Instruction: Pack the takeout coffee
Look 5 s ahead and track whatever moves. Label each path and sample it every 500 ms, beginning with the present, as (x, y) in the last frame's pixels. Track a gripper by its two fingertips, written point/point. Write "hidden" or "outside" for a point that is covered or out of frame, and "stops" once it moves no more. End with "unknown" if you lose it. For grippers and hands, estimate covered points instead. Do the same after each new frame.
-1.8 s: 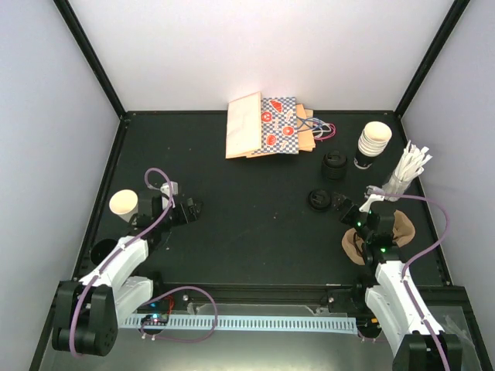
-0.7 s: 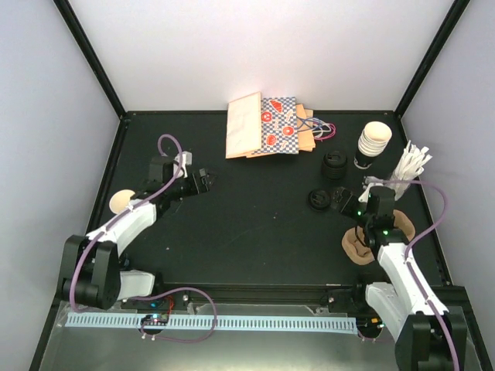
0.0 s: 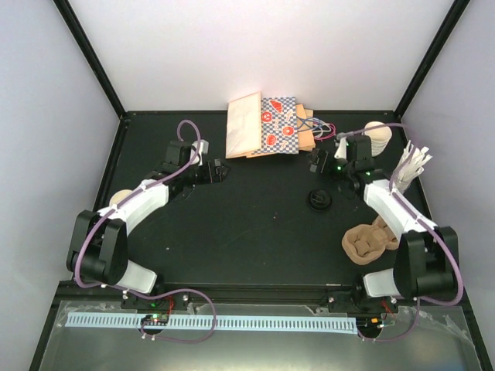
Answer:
blue checkered paper bag: (262, 127) (262, 127) (262, 127) (262, 127) (262, 127) (261, 126) (255, 134) (241, 153) (234, 183) (231, 197) (230, 189)
robot's left gripper: (207, 172)/(229, 169) (194, 175)/(218, 172) (192, 183)/(216, 180) (192, 184)/(216, 182) (192, 187)/(216, 184) (192, 188)/(216, 185) (192, 188)/(216, 186) (189, 185)/(214, 184) (189, 191)/(212, 188) (206, 201)/(223, 193) (200, 200)/(216, 188)
robot's right gripper: (306, 157)/(329, 164) (286, 144)/(308, 150) (270, 145)/(290, 152) (259, 143)/(273, 148) (254, 141)/(265, 144) (256, 146)/(257, 146) (258, 149)/(258, 149) (251, 165)/(251, 165) (245, 208)/(245, 208) (243, 225)/(243, 225) (239, 219)/(240, 219)

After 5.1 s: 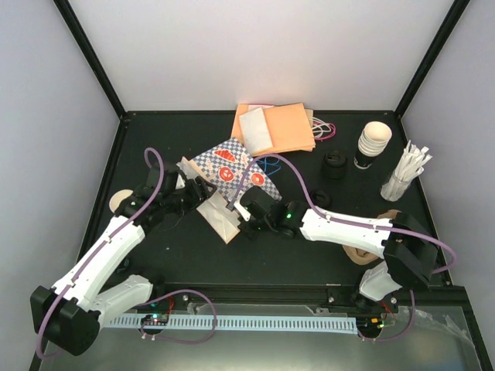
blue checkered paper bag: (230, 186) (229, 184) (233, 183) (228, 187) (223, 181) (235, 174) (248, 175) (250, 178) (254, 175) (256, 175) (258, 175)
robot's left gripper: (200, 200)/(215, 188) (204, 197)/(213, 189) (207, 193)/(208, 191) (207, 191)/(208, 191) (207, 184)/(207, 184) (215, 178)/(215, 178) (222, 182)/(222, 182) (224, 182)/(224, 182) (226, 181)/(226, 181) stops
robot's right gripper: (239, 219)/(239, 219) (238, 221)/(238, 221) (238, 221)/(238, 220) (237, 223)/(244, 211) (232, 221)/(251, 196) (259, 186)/(285, 169) (293, 165)/(308, 164) (300, 170)/(308, 172) (297, 174)/(306, 176) (292, 175)/(300, 176) (290, 174)/(293, 175)

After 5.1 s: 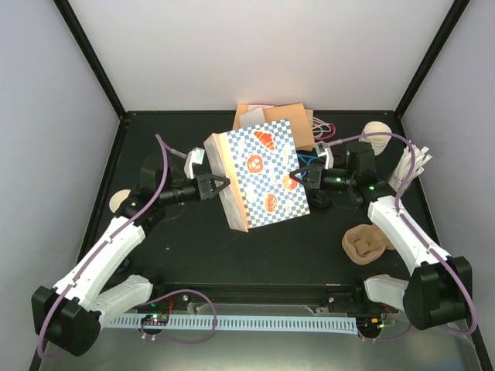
blue checkered paper bag: (258, 175) (264, 172) (272, 174) (282, 173) (293, 172) (299, 173) (280, 194) (261, 214) (253, 221) (246, 223) (244, 224)
robot's left gripper: (228, 181)/(228, 181) (221, 188)/(221, 188) (222, 192)/(223, 192) (218, 203)/(221, 203) (212, 200)/(225, 201) (201, 172)/(219, 180) (190, 160)/(210, 167) (186, 154)/(209, 170) (215, 175)/(225, 202) (223, 176)/(236, 197) (236, 179)/(248, 201)
robot's right gripper: (291, 175)/(291, 175) (299, 167)/(299, 167) (310, 163)/(310, 163) (326, 152)/(326, 152) (319, 154)/(320, 154) (296, 161)/(296, 161) (273, 178)/(273, 178) (267, 213)/(267, 213) (265, 218)/(265, 218) (265, 222)/(265, 222) (264, 224)/(264, 224)

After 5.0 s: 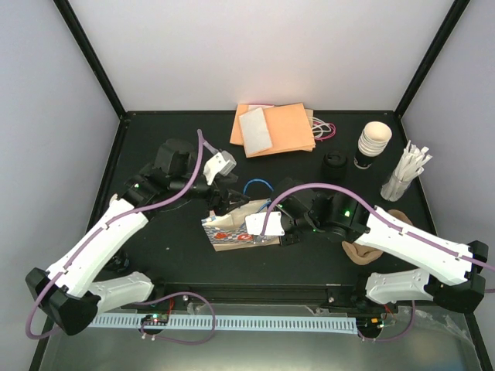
blue checkered paper bag: (244, 224) (244, 224) (241, 210) (235, 196) (228, 196) (226, 201) (225, 208) (225, 212) (227, 212) (220, 209) (216, 207)
robot's left gripper: (236, 179)/(248, 200) (243, 182)/(250, 194) (242, 169)/(243, 169) (218, 146)/(219, 146) (215, 143)/(215, 143) (226, 171)/(226, 172) (224, 179)/(225, 180) (221, 172)/(221, 173) (224, 173)/(225, 173) (225, 173)/(226, 174) (227, 169)/(227, 170)
robot's right gripper: (264, 224)/(264, 224) (264, 224)/(264, 224) (265, 230)/(264, 224) (269, 237)/(268, 230) (271, 243)/(269, 232) (260, 243)/(258, 219) (261, 236)/(267, 196) (273, 202)/(296, 172) (271, 179)/(275, 175) (252, 188)/(252, 188) (250, 205)/(250, 205)

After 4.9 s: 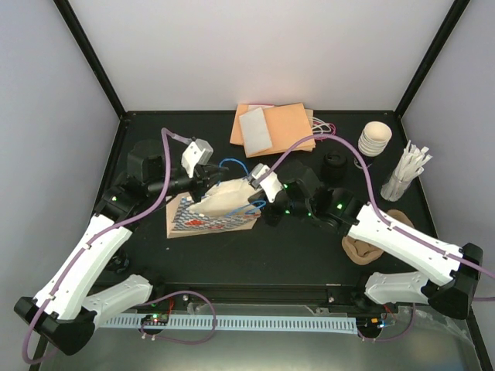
blue checkered paper bag: (216, 208) (221, 203) (221, 195) (227, 203) (233, 215) (240, 219) (242, 214) (242, 215) (239, 231) (244, 227) (250, 224)
robot's left gripper: (227, 170)/(227, 171) (229, 168)/(229, 168) (236, 174)/(236, 174) (241, 177)/(241, 178) (242, 178)/(242, 178) (247, 178)/(247, 178) (251, 184)/(251, 185) (259, 196)/(259, 196) (256, 187)/(256, 188) (252, 184)/(252, 185) (251, 179)/(251, 180)
robot's right gripper: (250, 201)/(250, 201) (245, 234)/(245, 234) (242, 229)/(242, 229) (242, 215)/(242, 215) (244, 216)/(244, 216) (245, 227)/(245, 227) (245, 220)/(245, 220) (240, 211)/(240, 211) (246, 221)/(246, 221) (256, 228)/(256, 228) (264, 219)/(264, 219)

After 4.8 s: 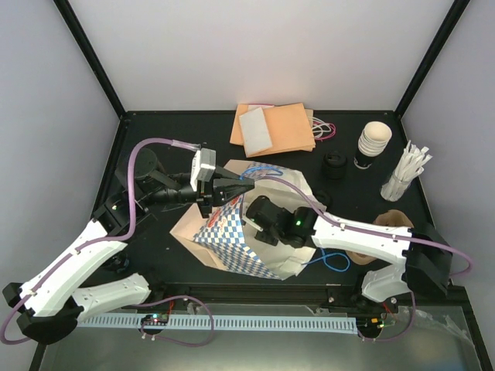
blue checkered paper bag: (248, 223) (254, 227) (261, 225) (261, 224) (259, 223) stops
robot's left gripper: (253, 182)/(253, 183) (241, 168)/(241, 168) (236, 166)/(238, 168) (226, 162)/(246, 181) (199, 172)/(224, 193) (185, 183)/(213, 198) (194, 193)/(221, 209) (201, 198)/(227, 214) (203, 192)/(229, 207) (209, 197)/(235, 212) (209, 200)/(234, 216)
robot's right gripper: (261, 220)/(261, 220) (270, 233)/(270, 232) (276, 242)/(276, 241) (270, 240)/(271, 236) (263, 236)/(264, 232) (258, 231)/(259, 227) (256, 226)/(258, 222) (254, 222)/(256, 218) stops

